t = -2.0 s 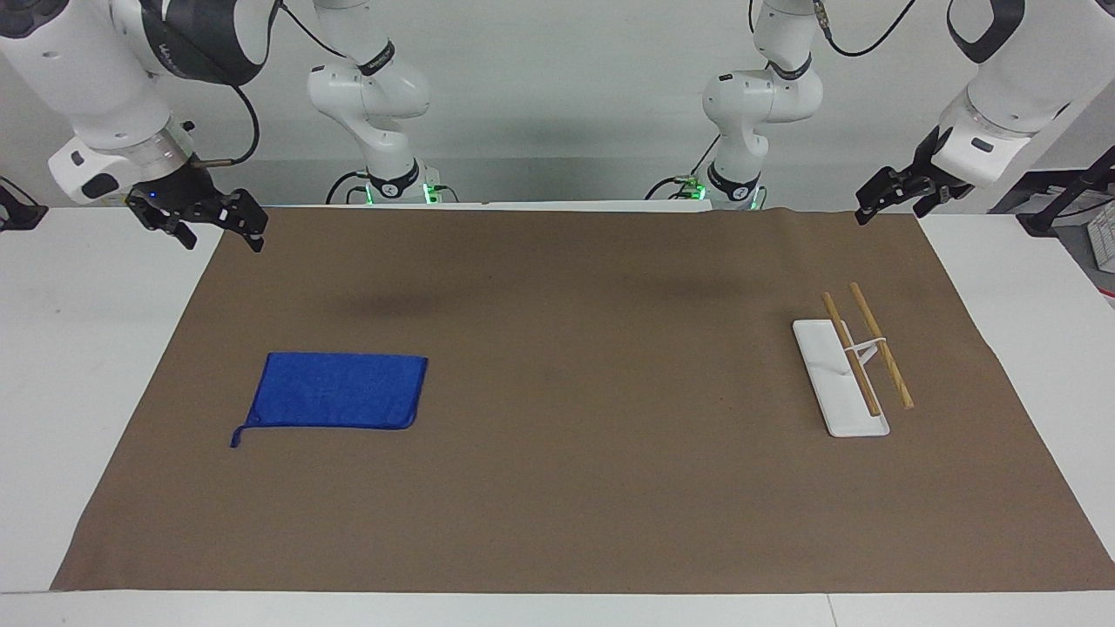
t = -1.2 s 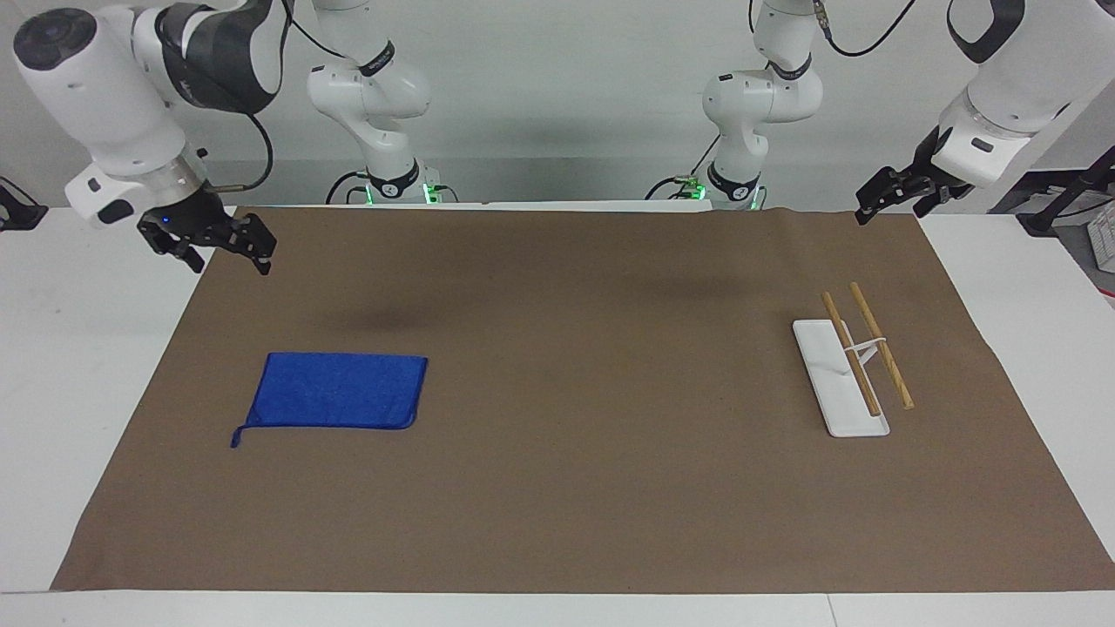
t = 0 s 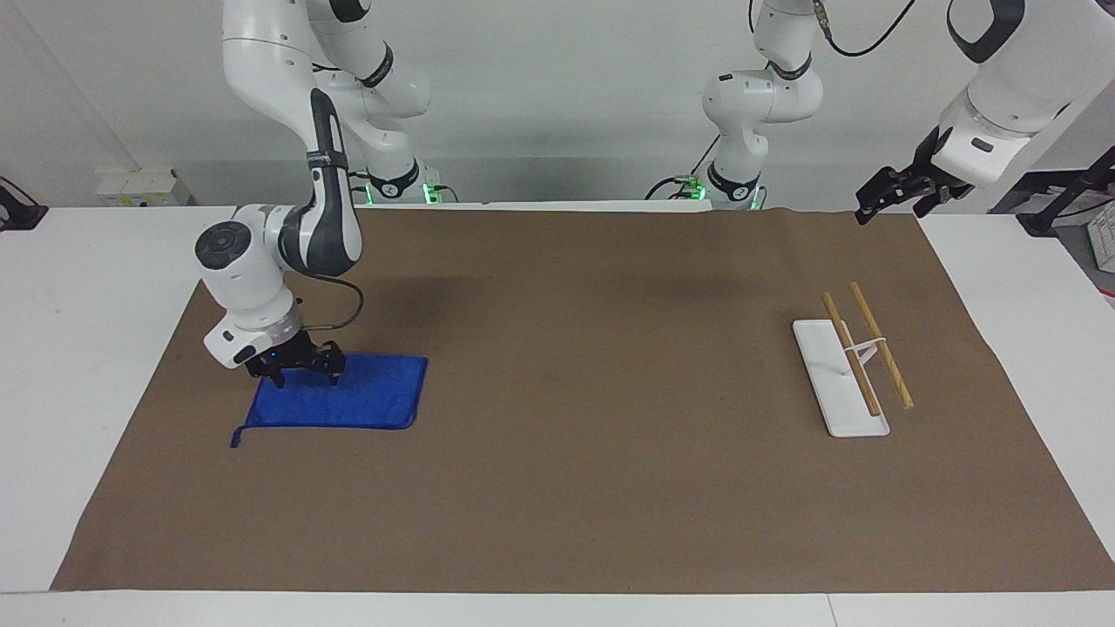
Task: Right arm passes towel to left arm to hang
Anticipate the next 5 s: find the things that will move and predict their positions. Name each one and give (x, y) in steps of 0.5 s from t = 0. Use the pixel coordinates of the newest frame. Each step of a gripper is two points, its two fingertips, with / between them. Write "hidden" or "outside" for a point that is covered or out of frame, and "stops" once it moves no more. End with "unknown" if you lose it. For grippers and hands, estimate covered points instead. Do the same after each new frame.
blue towel: (338, 390) (338, 390) (338, 390) (348, 388) (409, 380) (512, 354) (621, 313) (698, 277) (738, 274) stops
robot's left gripper: (864, 219)/(917, 212) (864, 219)/(917, 212) (864, 219)/(917, 212) (864, 219)/(917, 212) (864, 219)/(917, 212) (858, 222)/(906, 208) (804, 259)/(819, 230) (788, 275)/(772, 237) (811, 292)/(775, 254) (796, 293)/(763, 256) (783, 300)/(757, 270)
robot's right gripper: (283, 385)/(333, 383) (294, 390)/(338, 388) (304, 393)/(330, 390) (319, 392)/(322, 392) (380, 371)/(383, 371) (504, 336)/(507, 337) (621, 299)/(623, 300) (700, 272)/(702, 274) (729, 266)/(730, 268) stops

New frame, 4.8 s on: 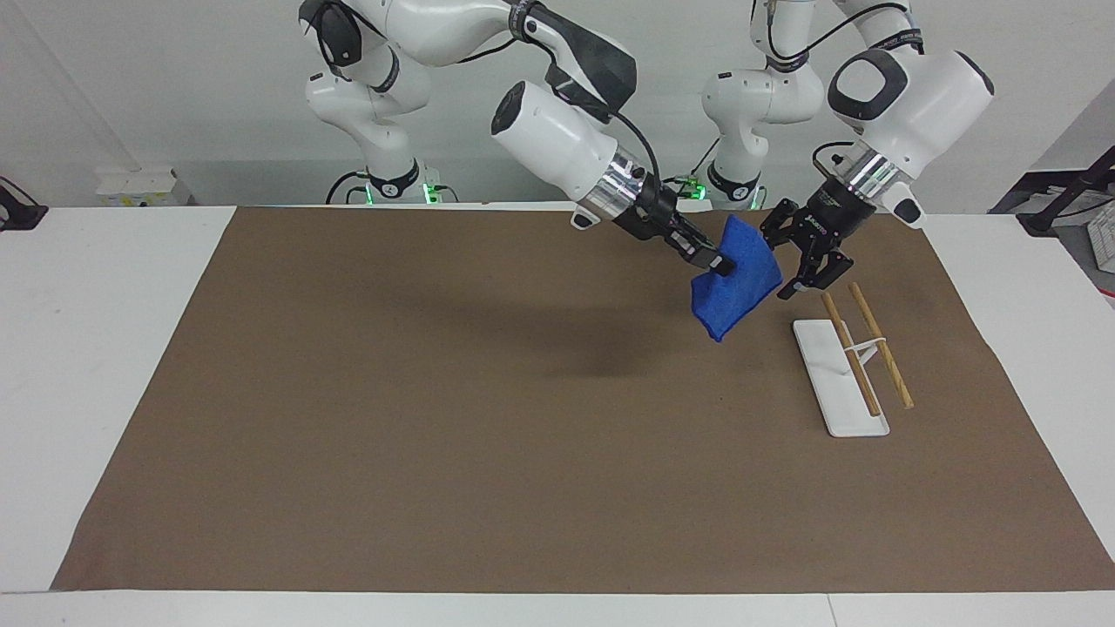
blue towel: (735, 279) (735, 279) (737, 279) (735, 283) (725, 321) (759, 325) (786, 328) (802, 329) (836, 335) (863, 348) (876, 352)
robot's left gripper: (784, 298)/(756, 266) (775, 299)/(760, 282) (769, 292)/(768, 291) (770, 292)/(769, 291) (772, 294)/(772, 294) (790, 303)/(789, 302) (811, 302)/(811, 302) (827, 310)/(828, 310) (879, 319)/(879, 318) (913, 329)/(914, 329) (932, 332)/(932, 331)
robot's right gripper: (728, 269)/(729, 271) (728, 269)/(729, 271) (728, 269)/(729, 271) (727, 268)/(730, 271) (713, 260)/(732, 278) (662, 304)/(701, 307) (544, 351)/(592, 342) (354, 330)/(407, 325) (266, 303)/(322, 302) (254, 275)/(313, 274) (232, 274)/(292, 274)

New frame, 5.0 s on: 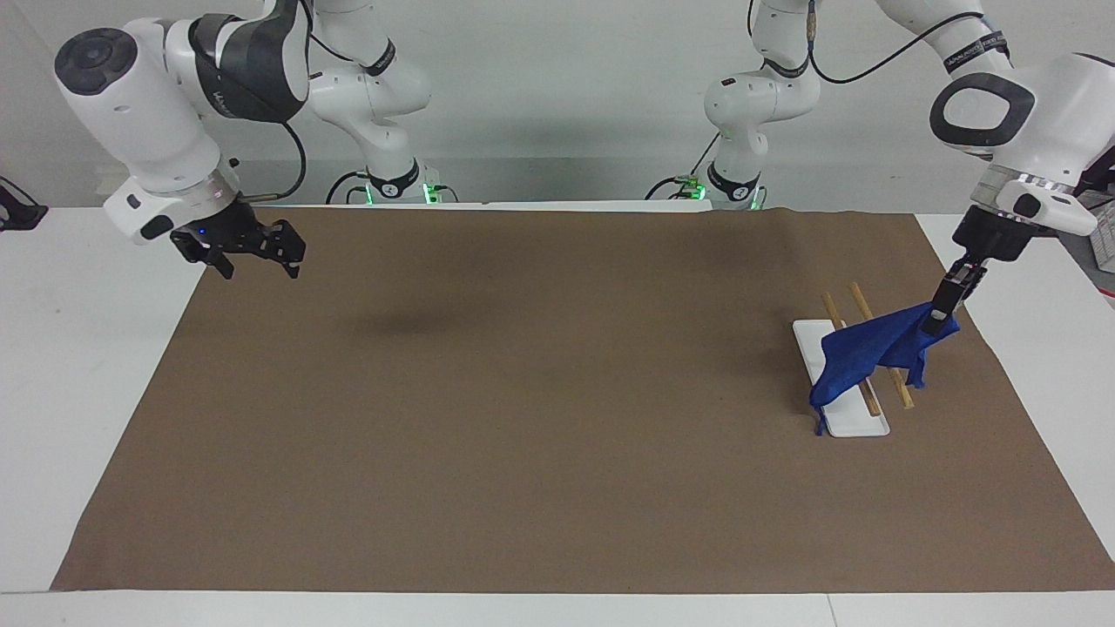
blue towel: (876, 352) (883, 352) (887, 348) (884, 346) (882, 344) (883, 345) (860, 352) (854, 354) stops
robot's left gripper: (932, 332)/(932, 331) (946, 335)/(946, 335) (954, 329)/(954, 328) (939, 324)/(942, 323) (966, 314)/(969, 313) (952, 322)/(956, 321) (949, 320)/(974, 316) (959, 261)/(1009, 256) (896, 220)/(951, 218) (871, 227)/(930, 227) (883, 222)/(940, 220)

